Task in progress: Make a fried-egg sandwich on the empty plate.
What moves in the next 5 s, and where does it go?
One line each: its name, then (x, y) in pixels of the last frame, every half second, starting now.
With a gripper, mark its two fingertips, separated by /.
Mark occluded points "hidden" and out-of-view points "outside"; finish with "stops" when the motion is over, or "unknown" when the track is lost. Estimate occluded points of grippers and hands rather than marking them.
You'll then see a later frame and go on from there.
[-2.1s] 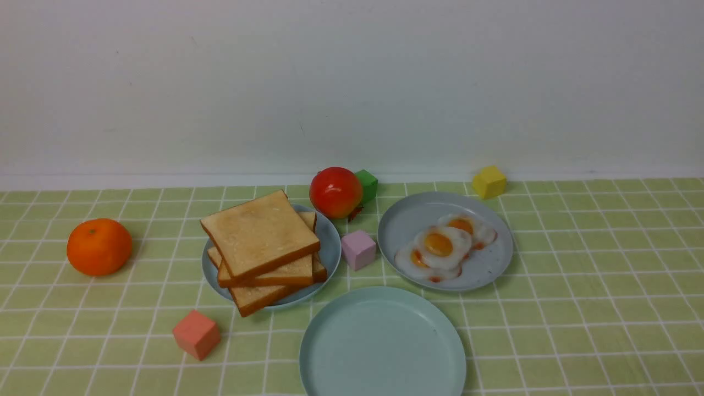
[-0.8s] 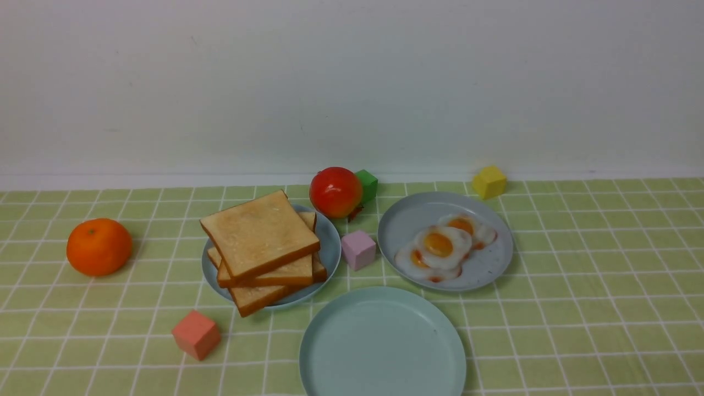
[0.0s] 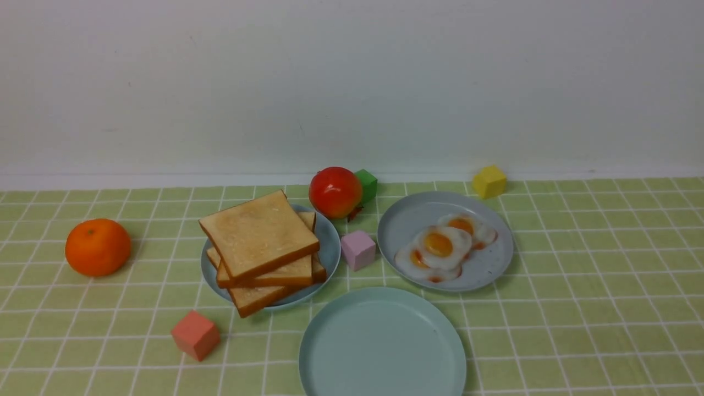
toast slice: (260, 234) (260, 234) (260, 234) (260, 234) (260, 233) (261, 236) (266, 222) (300, 237) (367, 326) (381, 353) (381, 355)
robot's left gripper: outside outside (99, 247)/(123, 230) (172, 202)/(188, 188) (201, 226)/(230, 196) (213, 232)/(239, 203) (221, 208)/(226, 203) (310, 212)/(315, 209) (340, 294)/(363, 291) (285, 179)/(330, 186) (379, 245)/(379, 245)
robot's right gripper: outside outside outside (567, 260)/(589, 258) (572, 208)/(594, 206) (572, 204)/(593, 202) (572, 211)/(593, 210) (580, 224)/(602, 221) (581, 225)/(602, 221) (558, 218)/(581, 217) (485, 226)/(511, 242)

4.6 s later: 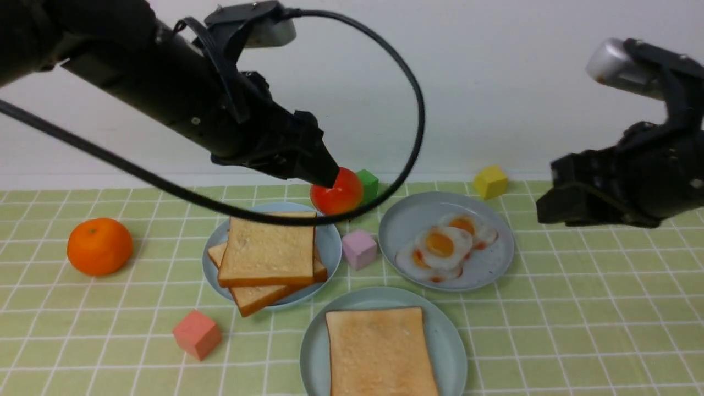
fried egg: (442, 246) (442, 246) (442, 247) (440, 247) (435, 245) (420, 255) (395, 328) stops
toast slice: (268, 250) (268, 250) (268, 250) (268, 250) (268, 250) (268, 250) (268, 250) (268, 250) (268, 250) (269, 245) (309, 266)
robot's left gripper: (293, 171)/(333, 179) (382, 245)/(382, 245) (378, 240)/(378, 240) (370, 241)/(370, 241) (285, 230)/(285, 230) (228, 301)/(228, 301) (260, 293)/(265, 294) (242, 268)/(243, 268) (207, 247)/(229, 239) (232, 247)/(246, 242) (284, 224)/(289, 221)
robot's right gripper: (542, 213)/(566, 215) (473, 226)/(498, 241) (457, 241)/(480, 258) (464, 246)/(468, 249) (464, 240)/(466, 242) (437, 265)/(439, 266) (411, 308)/(425, 311) (487, 214)/(518, 212) (494, 287)/(526, 272) (495, 290)/(526, 274) (503, 283)/(535, 267)

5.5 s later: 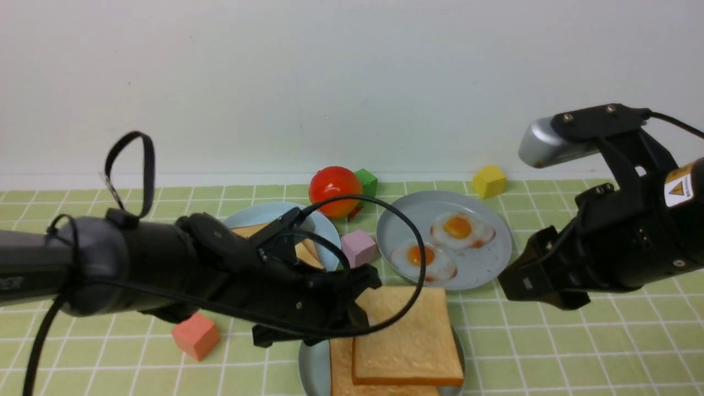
robot's left gripper: (360, 324)/(365, 321) (345, 334)/(372, 322) (322, 302)/(353, 303) outside outside outside outside stops
robot's right gripper: (506, 287)/(538, 271) (519, 281)/(553, 264) (672, 290)/(673, 290) (703, 359)/(703, 359) outside outside outside outside outside outside outside

